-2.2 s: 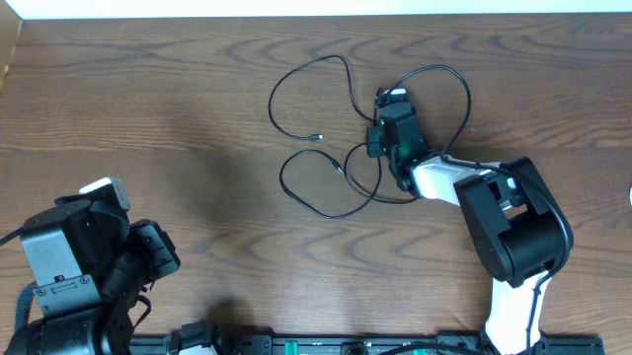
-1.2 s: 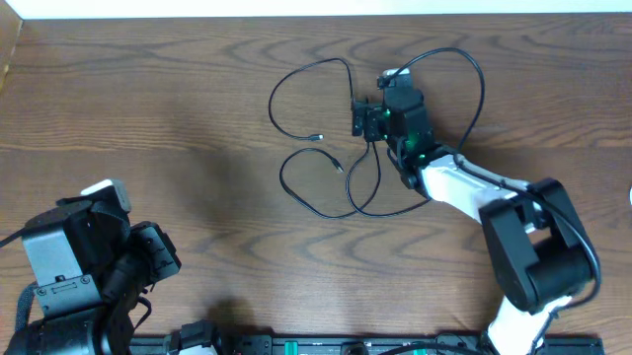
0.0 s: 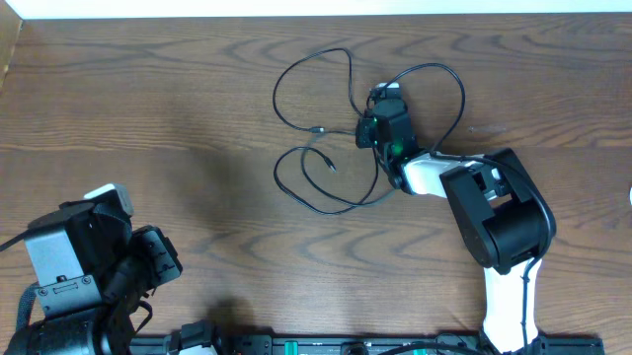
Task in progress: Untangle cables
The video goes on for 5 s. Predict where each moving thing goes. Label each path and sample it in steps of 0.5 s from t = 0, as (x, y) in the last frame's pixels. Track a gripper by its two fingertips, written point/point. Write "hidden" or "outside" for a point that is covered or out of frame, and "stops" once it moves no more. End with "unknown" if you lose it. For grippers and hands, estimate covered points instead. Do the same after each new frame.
black cable: (332, 146) (335, 148) (339, 151) (345, 147) (352, 139) (366, 131) (473, 115) (537, 120) (549, 146) stops
robot's right gripper: (366, 113)/(366, 113) (365, 112)/(373, 111) (358, 121)/(385, 114) (358, 122)/(379, 116) (364, 114)/(365, 114) (418, 58)/(418, 58) outside outside (614, 120)/(623, 165) (522, 112)/(565, 125) (518, 109)/(555, 119)

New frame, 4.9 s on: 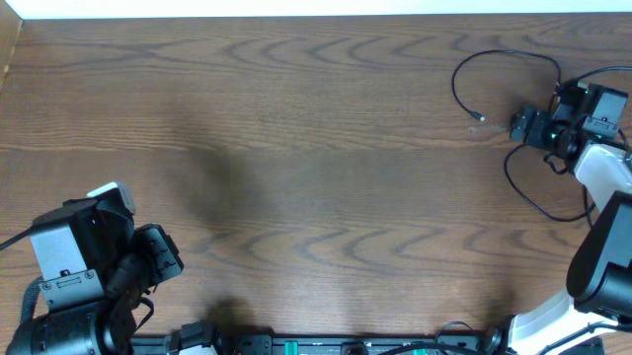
black cable: (549, 146) (549, 146) (549, 146) (554, 147) (583, 166) (619, 210) (619, 208) (621, 201) (622, 194) stops
robot's left gripper: (153, 232)/(163, 228) (152, 229)/(162, 225) (154, 225)/(163, 221) (154, 225)/(163, 222) (154, 226)/(164, 222) (159, 225)/(168, 221) (159, 219)/(165, 217) (152, 226)/(159, 224) (145, 242)/(162, 237) (156, 241)/(174, 237) (155, 241)/(178, 237)
robot's right gripper: (513, 117)/(553, 128) (523, 102)/(564, 106) (519, 121)/(558, 122) (544, 123)/(544, 123) outside outside outside (577, 92)/(621, 101) (537, 148)/(594, 123) (485, 237)/(548, 177) outside/(614, 343)

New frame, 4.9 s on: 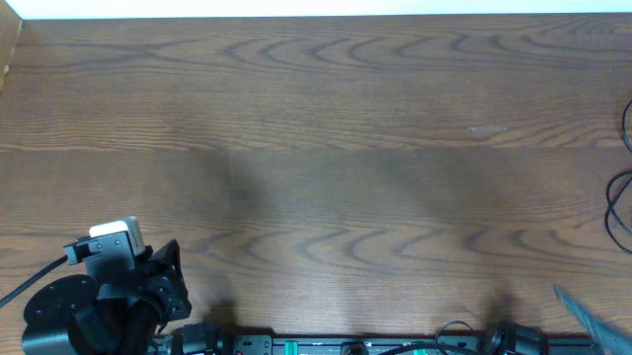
robot's right gripper: outside/(563, 294) outside outside (542, 268)/(630, 259) (506, 193)/(576, 187) (478, 179)/(530, 180) (465, 190)/(512, 192) (460, 200)/(503, 206) (463, 207)/(503, 220) (464, 207)/(504, 220) (471, 201)/(512, 212)

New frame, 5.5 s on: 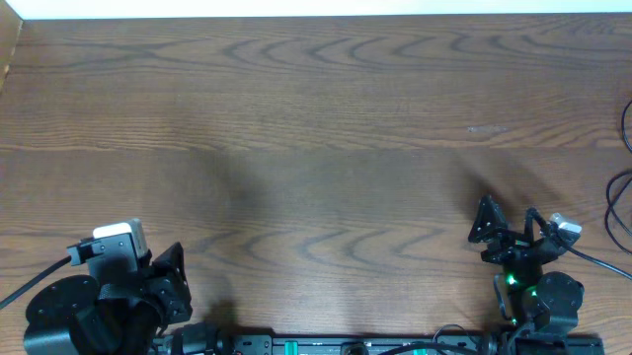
robot's left gripper: (154, 244)/(181, 240) (153, 257)/(174, 253) (155, 315)/(192, 307) (186, 239)/(237, 237) (198, 199)/(247, 208) (199, 197)/(250, 209) (186, 199)/(239, 204) stops
robot's right gripper: (484, 198)/(525, 210) (485, 198)/(526, 210) (485, 198)/(526, 210) (485, 198)/(526, 210) (485, 198)/(526, 210) (485, 198)/(526, 210) (485, 198)/(526, 210) (485, 198)/(526, 210) (486, 198)/(529, 210) (483, 205)/(542, 203) (484, 205)/(543, 203)

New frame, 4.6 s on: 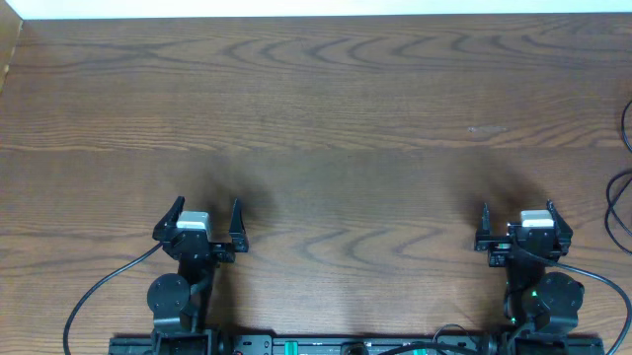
robot's right gripper: (484, 205)/(543, 203) (484, 205)/(543, 203) (469, 208)/(527, 200) (465, 208)/(522, 199) stops

